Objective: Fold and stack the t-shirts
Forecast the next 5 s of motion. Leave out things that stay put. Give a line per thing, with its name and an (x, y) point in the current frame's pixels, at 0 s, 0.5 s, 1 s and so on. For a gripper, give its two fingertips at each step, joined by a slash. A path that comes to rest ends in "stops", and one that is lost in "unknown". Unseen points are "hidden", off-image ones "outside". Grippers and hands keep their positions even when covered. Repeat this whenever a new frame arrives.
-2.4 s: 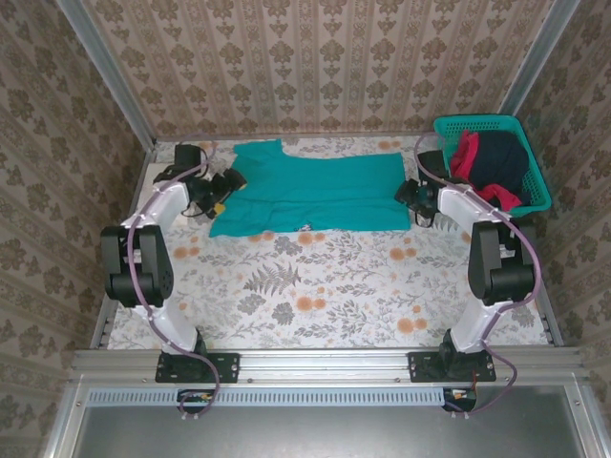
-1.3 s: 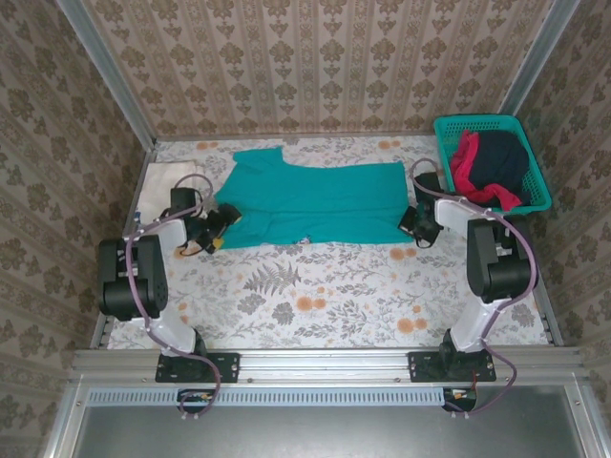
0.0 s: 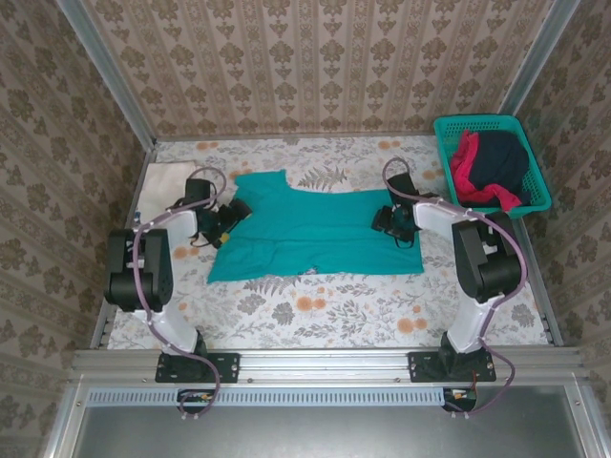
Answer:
robot's left gripper: (229, 236)/(248, 216) (219, 216)/(244, 200) (226, 184)/(244, 186) (236, 193)/(246, 196) (243, 197)/(249, 199) (246, 190)/(249, 190) (243, 175)/(251, 175) (237, 182)/(248, 182) (249, 187)/(253, 188) (249, 192)/(249, 192) (248, 179)/(248, 179)
robot's right gripper: (379, 227)/(395, 233) (381, 227)/(398, 233) (381, 212)/(398, 219) (387, 218)/(405, 225) (390, 224)/(407, 231) (390, 225)/(407, 232) (390, 224)/(406, 232) (390, 223)/(406, 230) (390, 223)/(406, 230) (391, 223)/(408, 230) (410, 195)/(422, 202)

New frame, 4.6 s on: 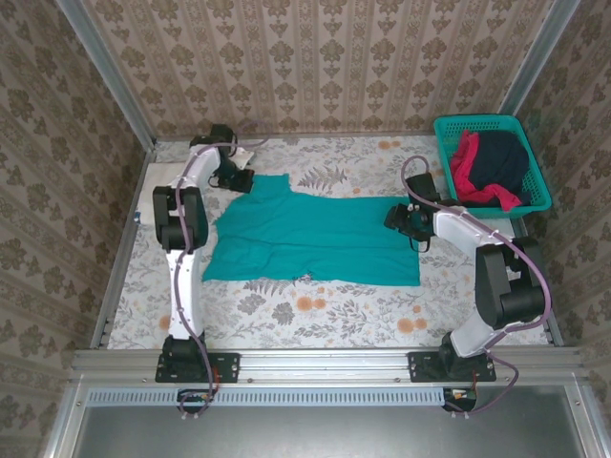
teal t-shirt: (307, 236) (307, 235) (307, 235) (307, 235) (305, 229) (306, 233) (306, 242) (305, 248) stops
robot's left gripper: (249, 192)/(249, 192) (248, 180)/(248, 180) (246, 183)/(246, 183) (245, 182)/(245, 182) (238, 170)/(238, 170) (233, 186)/(233, 186) (226, 208)/(226, 208) (222, 221)/(223, 221) (220, 236)/(220, 236) (219, 245)/(220, 245) (209, 238)/(241, 236)
robot's right gripper: (392, 223)/(408, 230) (409, 194)/(421, 200) (408, 193)/(417, 197) (412, 197)/(412, 197) (417, 190)/(417, 190) (422, 202)/(422, 203) (423, 223)/(423, 223) (425, 235)/(425, 235) (424, 249)/(424, 249) (419, 257)/(420, 257) (395, 236)/(416, 244)

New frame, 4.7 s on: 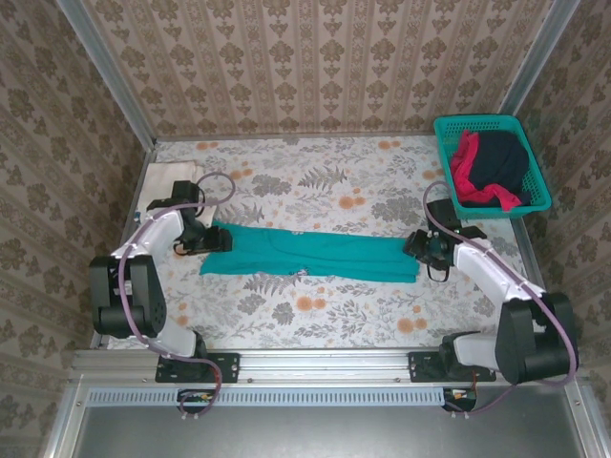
teal t-shirt: (307, 254) (308, 247) (309, 240) (310, 234) (309, 232) (309, 231) (323, 226) (346, 227) (355, 229) stops
robot's left gripper: (208, 251)/(227, 249) (228, 235)/(256, 231) (237, 223)/(264, 216) (256, 177)/(281, 171) (241, 181)/(269, 175) (212, 235)/(244, 228) (236, 228)/(267, 224) (282, 216)/(310, 224) (303, 215)/(323, 233) (287, 217)/(302, 243) (285, 231)/(293, 264)
robot's right gripper: (410, 249)/(427, 258) (370, 237)/(390, 243) (373, 246)/(392, 252) (347, 269)/(366, 272) (323, 221)/(342, 222) (273, 190)/(290, 190) (296, 181)/(311, 185) (353, 182)/(368, 189) (363, 181)/(386, 184) (353, 242)/(376, 216) (358, 320)/(361, 288)

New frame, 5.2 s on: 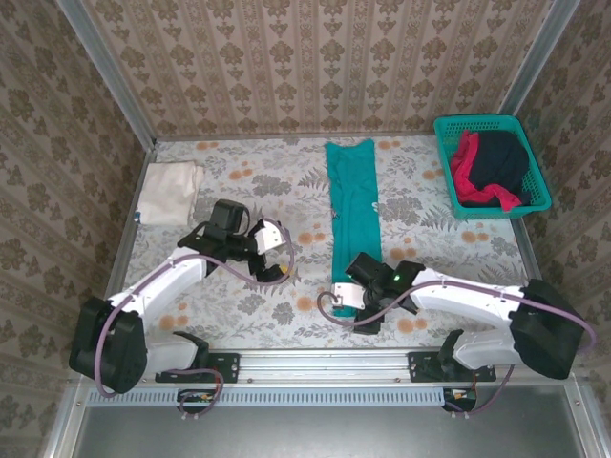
teal t-shirt: (355, 229) (355, 233) (354, 222) (354, 214) (354, 208) (353, 203) (353, 200) (353, 200) (353, 207) (353, 217) (352, 228)
robot's left gripper: (284, 238)/(292, 271) (285, 242)/(292, 275) (286, 243)/(292, 276) (287, 239)/(293, 273) (287, 240)/(293, 273) (288, 241)/(293, 273) (288, 242)/(293, 275) (289, 240)/(294, 273) (286, 236)/(292, 269) (286, 234)/(293, 266) (279, 212)/(304, 219)
robot's right gripper: (358, 324)/(359, 295) (357, 317)/(357, 305) (358, 303)/(358, 301) (363, 243)/(363, 242) (359, 214)/(360, 213) (355, 207)/(355, 206) (353, 208)/(358, 189) (349, 250)/(351, 229) (349, 257)/(350, 242) (351, 252)/(351, 251) (355, 271)/(355, 271)

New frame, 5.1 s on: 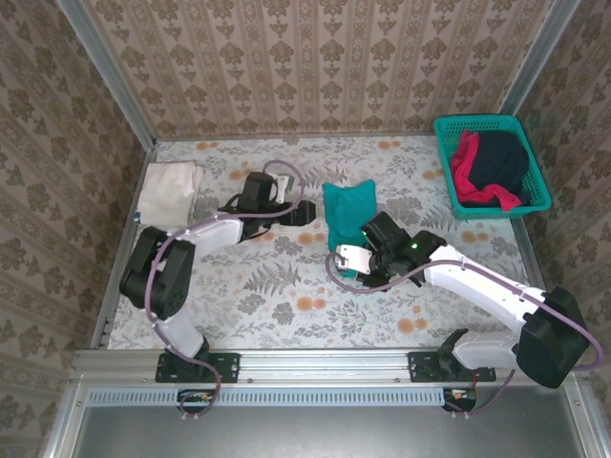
teal t-shirt: (352, 230) (352, 230) (352, 230) (351, 226) (350, 220) (348, 217) (345, 213) (342, 207) (339, 205) (335, 203) (333, 206)
robot's left gripper: (288, 209)/(313, 211) (317, 225)/(328, 218) (326, 230)/(327, 229) (326, 230)/(326, 230) (325, 230)/(325, 230) (325, 231)/(325, 230) (324, 231)/(324, 230) (324, 231)/(324, 230) (324, 231)/(324, 231) (321, 231)/(322, 230) (291, 237)/(305, 225)
robot's right gripper: (358, 274)/(358, 274) (358, 272)/(358, 272) (355, 266)/(355, 266) (354, 231)/(354, 231) (348, 200)/(348, 199) (342, 196)/(342, 196) (337, 189)/(337, 189) (333, 183)/(333, 183) (319, 190)/(319, 186) (324, 194)/(334, 165) (337, 176)/(356, 170)

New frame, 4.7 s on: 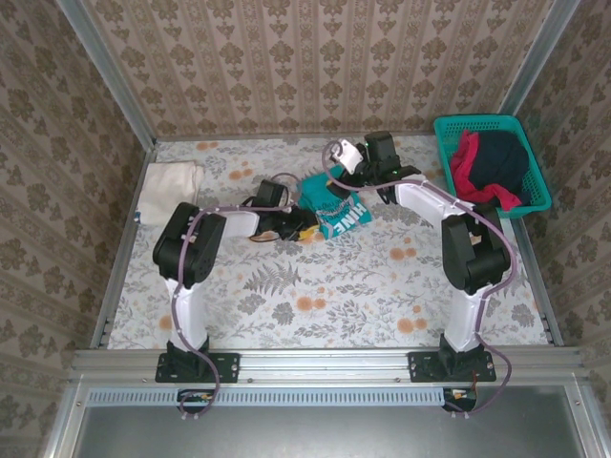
teal t-shirt: (334, 202) (332, 209) (330, 215) (328, 221) (325, 219) (322, 218) (321, 219) stops
robot's left gripper: (312, 232)/(318, 226) (279, 235)/(298, 218) (281, 221)/(301, 203) (304, 223)/(318, 215) (310, 221)/(310, 221) (300, 226)/(301, 226) (299, 223)/(300, 223) (304, 217)/(306, 216) (298, 226)/(310, 220) (301, 205)/(311, 201) (306, 222)/(317, 218)
robot's right gripper: (329, 183)/(346, 158) (340, 188)/(353, 186) (332, 226)/(346, 226) (344, 193)/(361, 199) (339, 196)/(339, 196) (328, 193)/(328, 193) (333, 196)/(334, 196) (344, 195)/(345, 195) (344, 201)/(352, 202) (339, 183)/(348, 183) (341, 200)/(349, 201)

